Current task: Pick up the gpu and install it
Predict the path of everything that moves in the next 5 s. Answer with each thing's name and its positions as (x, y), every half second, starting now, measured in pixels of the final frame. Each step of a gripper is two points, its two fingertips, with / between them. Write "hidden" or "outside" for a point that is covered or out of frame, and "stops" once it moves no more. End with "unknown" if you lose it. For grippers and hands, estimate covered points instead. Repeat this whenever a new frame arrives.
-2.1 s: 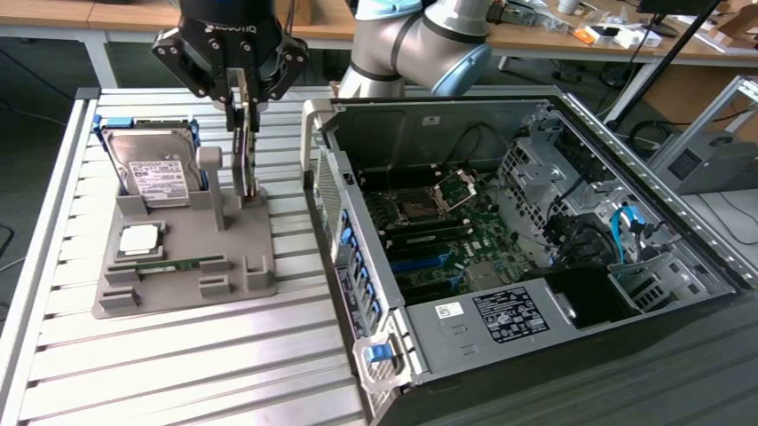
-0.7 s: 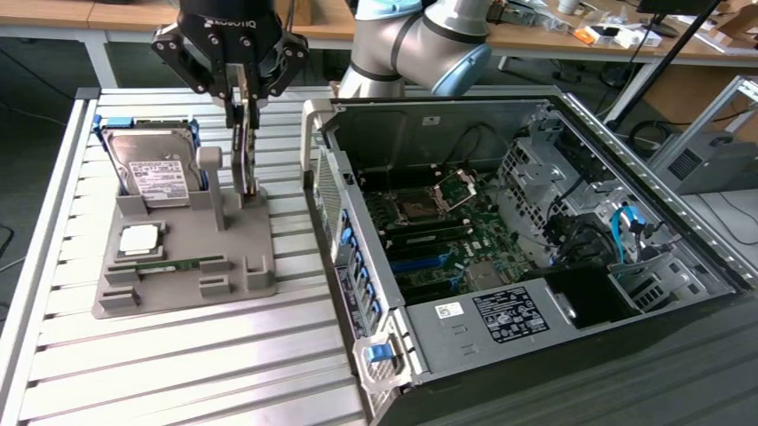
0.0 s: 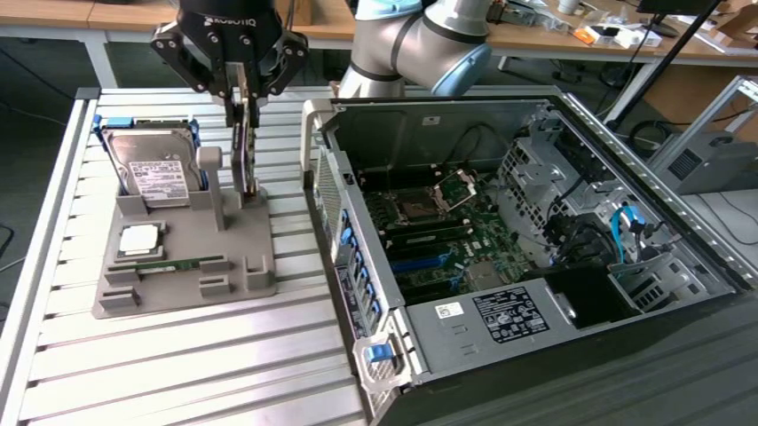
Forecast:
graphics card: (243, 140) (242, 139) (242, 138) (242, 136) (242, 134) (241, 131) (241, 128) (240, 125) (240, 121) stops
gripper: (252, 120)/(235, 120) (252, 120)/(235, 119) (252, 119)/(235, 118) (251, 117)/(235, 117) (251, 115)/(234, 114) (251, 112)/(234, 112) (251, 110)/(234, 109) (251, 107)/(234, 106) (251, 102)/(233, 102) stops

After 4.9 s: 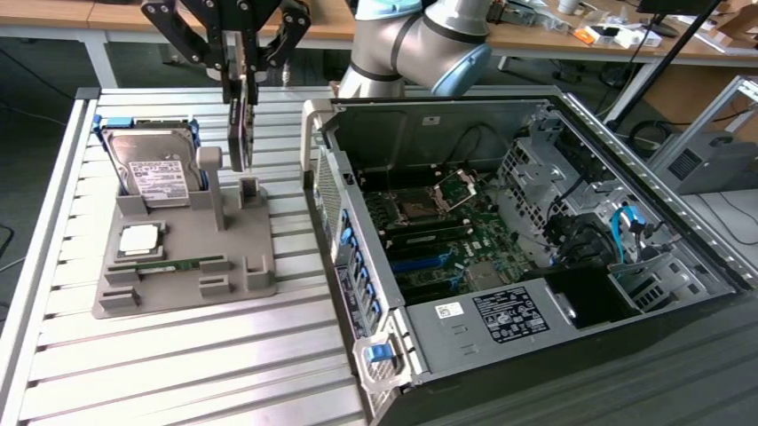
graphics card: (239, 116) (240, 117) (240, 118) (240, 119) (243, 121) (249, 123) (255, 126) (262, 129) (269, 131) (275, 133) (284, 136)
gripper: (250, 98)/(233, 97) (250, 97)/(233, 97) (250, 97)/(233, 97) (251, 100)/(233, 99) (252, 104)/(234, 103) (258, 107)/(240, 106) (266, 109)/(249, 108) (272, 111)/(255, 110) (279, 114)/(261, 113) (285, 116)/(267, 116) (294, 119)/(277, 118)

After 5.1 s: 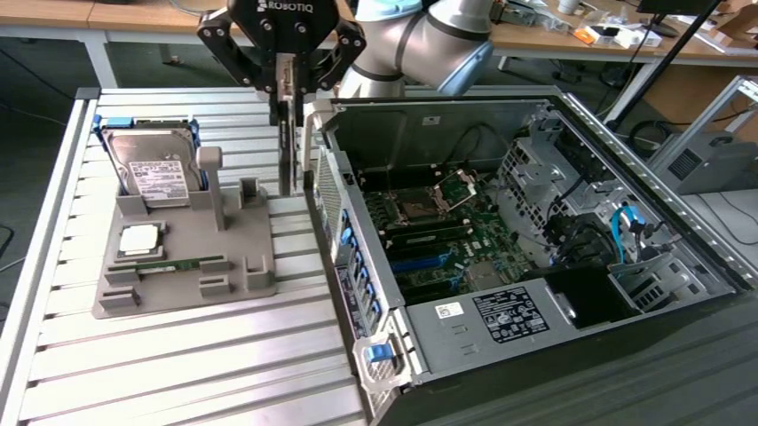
graphics card: (287, 136) (301, 138) (314, 140) (323, 141) (334, 142) (344, 143) (355, 143) (365, 144) (380, 145) (396, 145) (412, 145)
gripper: (297, 119)/(279, 119) (308, 121)/(290, 121) (323, 123)/(306, 123) (330, 124)/(312, 124) (339, 125)/(322, 125) (346, 126)/(329, 126) (353, 127)/(336, 127) (370, 128)/(353, 127) (384, 129)/(369, 128) (403, 130)/(387, 129) (417, 130)/(402, 130)

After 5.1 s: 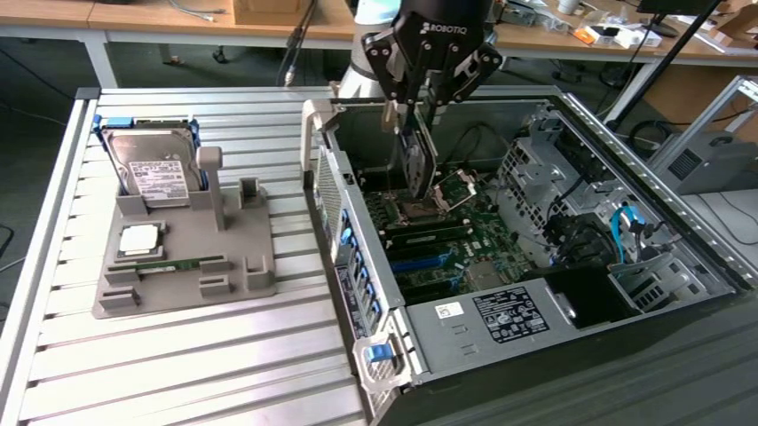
graphics card: (416, 146) (431, 147) (446, 150) (459, 155) (468, 160) (474, 164) (478, 167) stops
gripper: (419, 130)/(404, 130) (434, 132)/(419, 132) (450, 137)/(436, 137) (466, 143)/(452, 142) (474, 150)/(461, 151) (482, 157)/(470, 158) (488, 162)/(476, 163) stops

